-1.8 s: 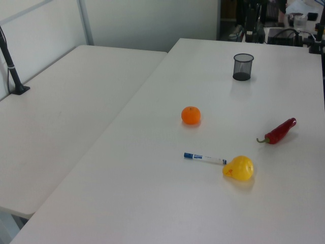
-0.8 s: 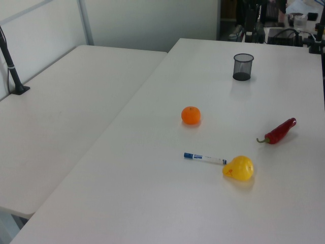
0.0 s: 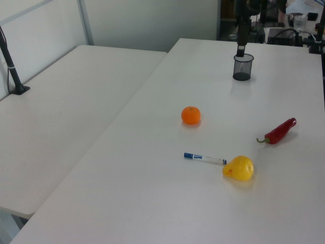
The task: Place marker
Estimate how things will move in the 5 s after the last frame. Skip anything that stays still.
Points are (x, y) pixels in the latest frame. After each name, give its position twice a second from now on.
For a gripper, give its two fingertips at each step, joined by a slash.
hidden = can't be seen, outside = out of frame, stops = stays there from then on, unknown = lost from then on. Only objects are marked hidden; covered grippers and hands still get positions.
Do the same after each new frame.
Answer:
blue and white marker: (205, 159) (205, 159) (205, 159) (205, 159) (205, 159) (205, 159) (206, 157) (201, 145) (210, 109) (225, 68) (233, 41)
black robot gripper: (240, 55)/(244, 44) (220, 89)/(225, 77) (209, 119)/(214, 107) (207, 141)/(209, 131) (204, 156)/(205, 148) (205, 161)/(205, 154) (206, 160)/(205, 155) (202, 148)/(201, 143) (211, 112)/(210, 107) (225, 70)/(226, 66) (233, 43)/(235, 39)

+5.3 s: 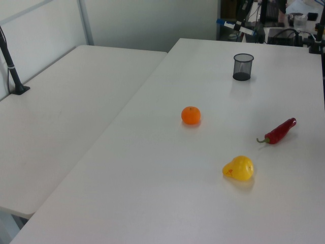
blue and white marker: (236, 27) (231, 30) (233, 37) (240, 42) (241, 48) (241, 49) (240, 51) (240, 53) (240, 59) (241, 64) (242, 64)
black robot gripper: (236, 29)/(238, 26) (230, 33)/(233, 29) (232, 39)/(234, 35) (239, 44)/(241, 41) (240, 49)/(242, 46) (240, 51)/(242, 48) (239, 54)/(241, 50) (239, 56)/(241, 52) (238, 57)/(241, 52) (237, 56)/(241, 50) (240, 46)/(243, 39)

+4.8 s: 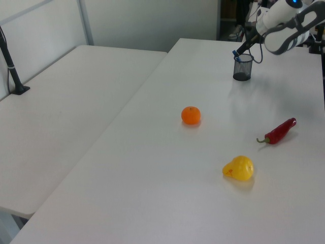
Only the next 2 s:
black robot gripper: (236, 54)/(241, 47) (245, 34)/(247, 28) (248, 15)/(250, 9) (245, 22)/(247, 13) (242, 35)/(244, 26)

